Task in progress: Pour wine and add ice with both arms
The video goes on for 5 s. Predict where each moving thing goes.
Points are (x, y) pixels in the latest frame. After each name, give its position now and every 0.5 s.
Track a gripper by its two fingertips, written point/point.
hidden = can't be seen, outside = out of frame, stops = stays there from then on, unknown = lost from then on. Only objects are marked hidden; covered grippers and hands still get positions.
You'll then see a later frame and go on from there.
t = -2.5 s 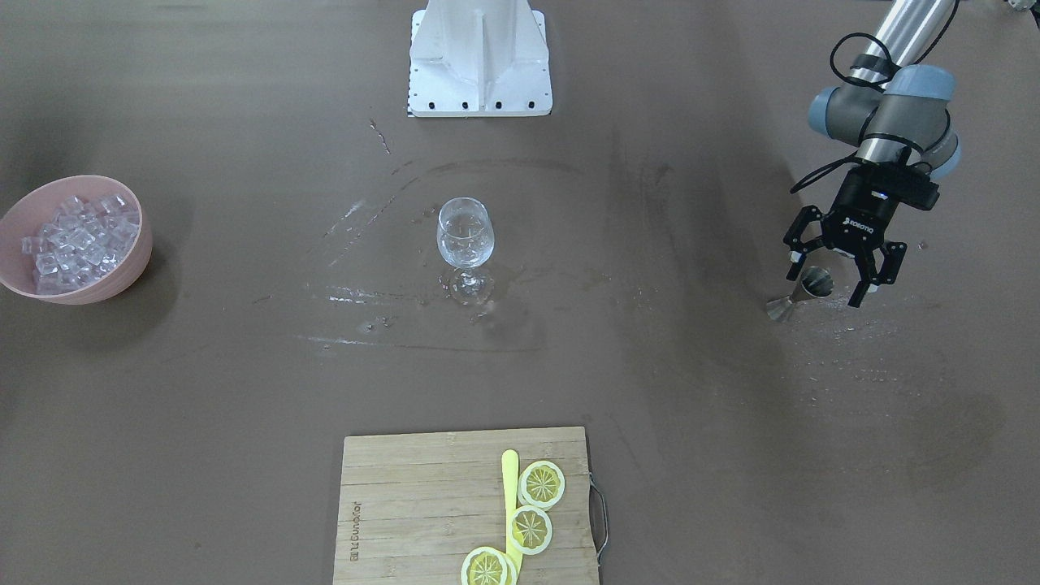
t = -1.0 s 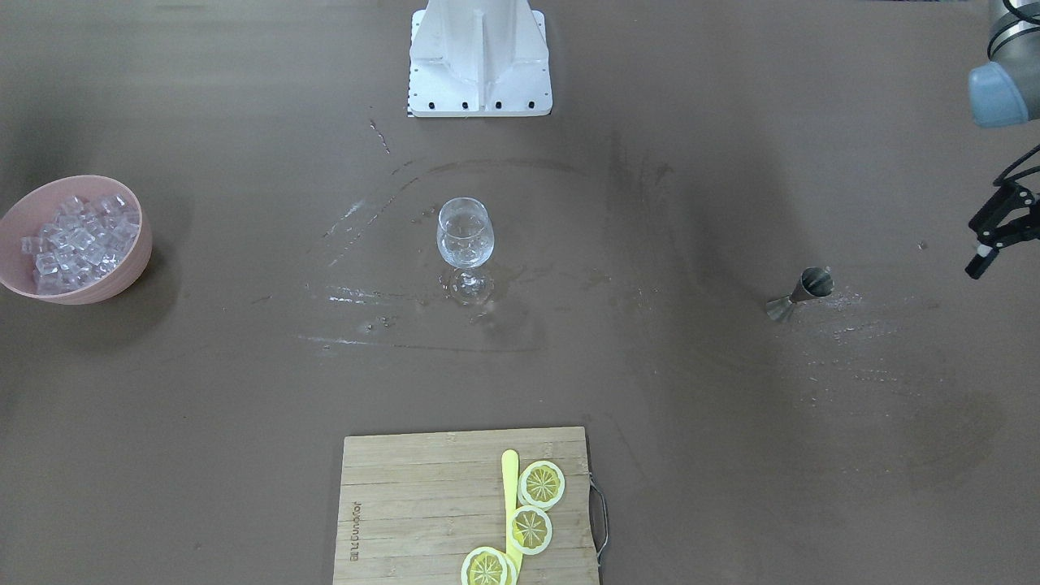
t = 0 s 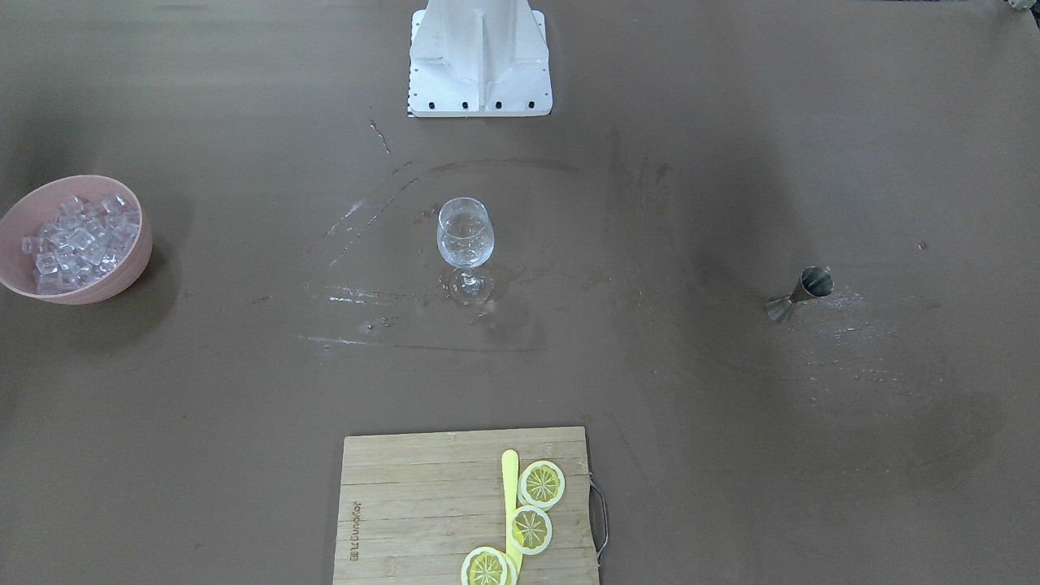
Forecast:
robot's right gripper: outside outside outside (39, 220)/outside (105, 233)/(44, 232) (102, 248)/(51, 248) (100, 244)/(60, 245) (105, 238)/(66, 239) (98, 239)/(78, 240) (100, 234)/(86, 235) (105, 247)/(90, 249)

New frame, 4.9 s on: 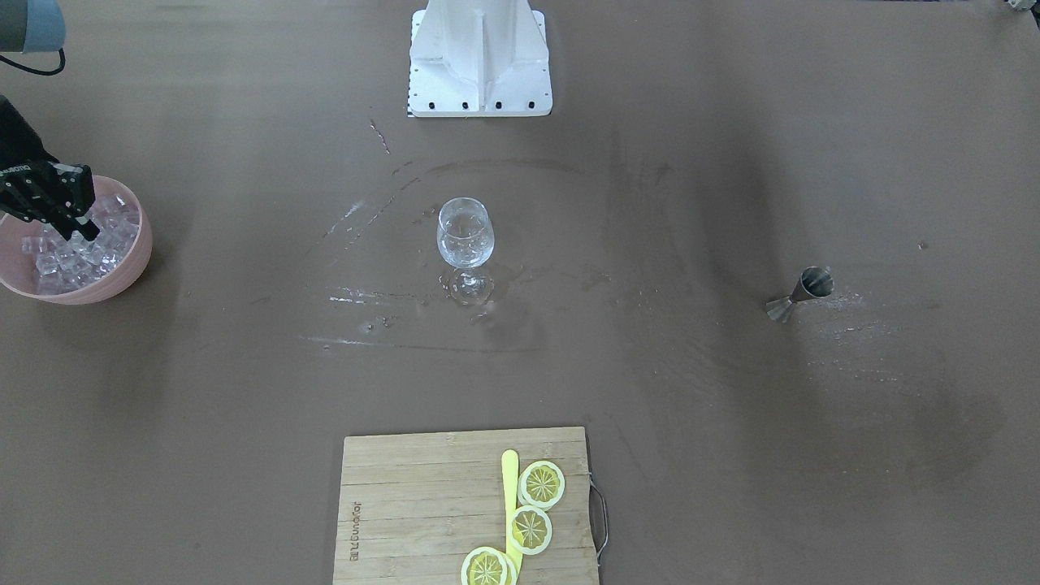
clear ice cube: (80, 239) (185, 235) (290, 231) (381, 224) (432, 209) (466, 203) (466, 211) (466, 220) (465, 234) (465, 245) (465, 245)
robot's right gripper: (102, 242)/(88, 244) (179, 284)/(162, 285) (316, 256)/(299, 257) (402, 213)/(385, 214) (454, 192)/(438, 193) (478, 204)/(461, 204) (476, 210)/(459, 209) (487, 209)/(453, 209) (507, 198)/(439, 198) (474, 210)/(400, 209) (338, 262)/(255, 268)

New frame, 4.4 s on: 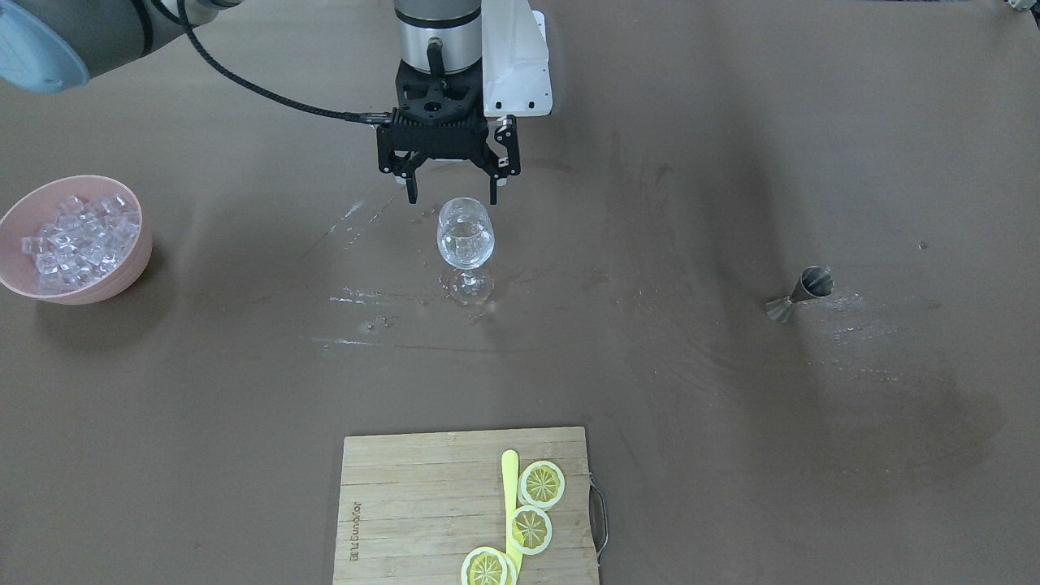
robot's right gripper: (491, 202)/(418, 202) (378, 250)/(298, 253) (200, 289)/(111, 304) (9, 290)/outside outside outside outside outside outside outside outside

